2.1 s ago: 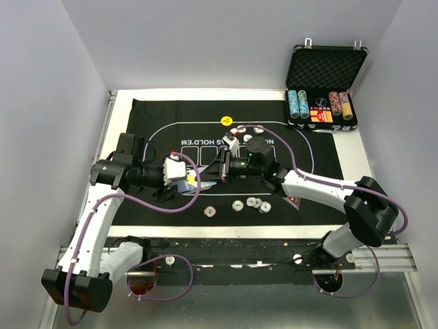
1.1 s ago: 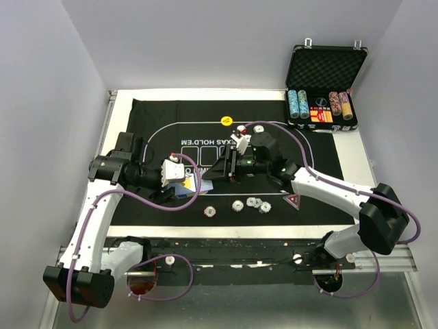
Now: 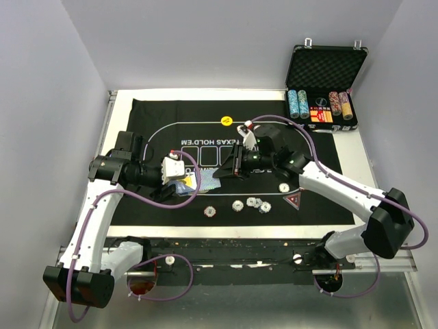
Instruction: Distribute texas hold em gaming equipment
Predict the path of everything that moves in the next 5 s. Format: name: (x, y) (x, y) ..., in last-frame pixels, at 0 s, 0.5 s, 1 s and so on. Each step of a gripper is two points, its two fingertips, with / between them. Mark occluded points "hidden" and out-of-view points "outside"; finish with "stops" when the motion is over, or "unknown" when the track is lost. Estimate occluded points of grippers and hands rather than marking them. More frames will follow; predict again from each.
blue-backed playing card: (207, 179) (209, 178) (211, 177) (213, 176) (210, 167) (196, 150) (183, 133) (169, 147) (165, 152) stops
right gripper: (212, 175)/(213, 177) (215, 174)/(216, 176) (216, 174)/(217, 176) (218, 175)/(219, 178) (216, 166)/(217, 168) (203, 148)/(203, 150) (189, 130)/(190, 132) (174, 143)/(175, 145) (171, 147)/(173, 149) (176, 146)/(184, 151) (194, 145)/(205, 149)

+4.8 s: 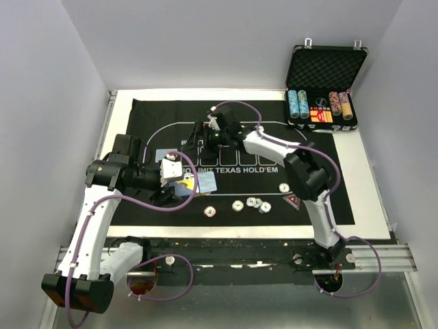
blue-backed playing card: (204, 182) (204, 183) (204, 183) (205, 182) (206, 182) (209, 181) (211, 180) (217, 177) (219, 171) (220, 154) (221, 128)
right gripper: (181, 149)/(194, 152) (212, 138)/(223, 144) (209, 160)/(216, 163) (205, 176)/(208, 179) (205, 182)/(207, 184) (214, 176)/(214, 178) (218, 176)/(218, 178) (225, 172)/(226, 174) (227, 166)/(228, 168) (227, 148)/(228, 149) (227, 123)/(228, 124)

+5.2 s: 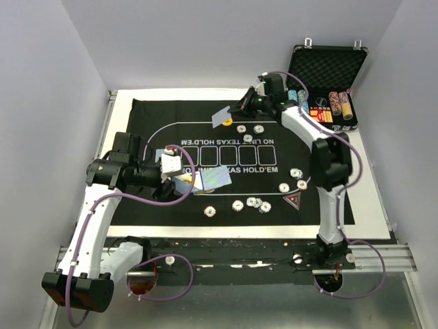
blue-backed playing card: (222, 117) (216, 123) (209, 128) stops
blue-backed playing card: (216, 178) (216, 178) (217, 178) (217, 178) (217, 178) (218, 178) (219, 178) (220, 178) (228, 169) (243, 169) (257, 180)
right gripper: (227, 111)/(229, 112) (221, 119)/(222, 121) (216, 127)/(219, 130) (221, 116)/(230, 123) (223, 132)/(232, 138) (220, 164)/(225, 167) (221, 175)/(222, 177) (225, 175)/(226, 177) (233, 165)/(234, 167) (247, 166)/(248, 167) (260, 177)/(261, 178)

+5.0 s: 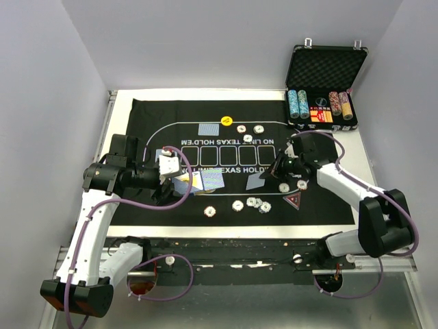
blue-backed playing card: (211, 179) (211, 179) (211, 179) (211, 179) (211, 178) (211, 177) (213, 175) (219, 170) (232, 158) (228, 142) (181, 144)
right gripper: (259, 177)/(261, 178) (266, 178)/(267, 179) (268, 180)/(275, 183) (242, 173)/(250, 177) (217, 166)/(225, 170) (205, 180)/(208, 183) (210, 177)/(211, 180) (221, 172)/(222, 175) (233, 159)/(234, 161) (229, 143)/(230, 145) (183, 145)/(184, 147)

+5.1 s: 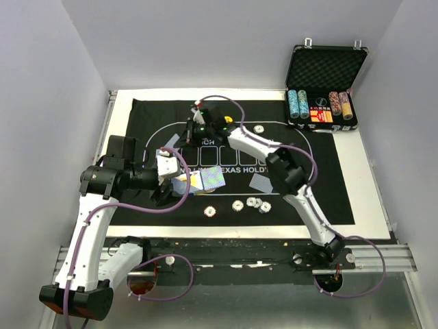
blue-backed playing card: (172, 145) (170, 149) (168, 153) stops
blue-backed playing card: (211, 178) (211, 178) (211, 179) (211, 179) (211, 179) (211, 178) (214, 177) (218, 176) (223, 174) (224, 173) (228, 167)
right gripper: (174, 145)/(175, 147) (173, 145)/(177, 147) (172, 144)/(179, 147) (195, 135)/(206, 140) (204, 148)/(213, 152) (206, 168)/(211, 171) (211, 174)/(214, 177) (218, 172)/(220, 175) (224, 170)/(225, 173) (232, 167)/(233, 169) (239, 161)/(240, 163)

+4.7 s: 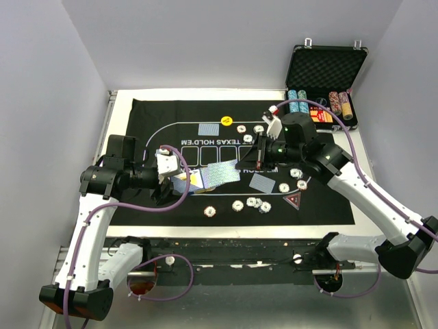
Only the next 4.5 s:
blue-backed playing card: (224, 173) (231, 161) (220, 136) (208, 126) (203, 131) stops
right gripper: (235, 166)/(235, 168) (242, 156)/(244, 158) (230, 130)/(231, 131) (215, 121)/(217, 122) (212, 127)/(215, 129) (217, 125)/(226, 131) (224, 133)/(236, 139) (211, 167)/(217, 170) (209, 179)/(211, 182) (216, 178)/(218, 180)

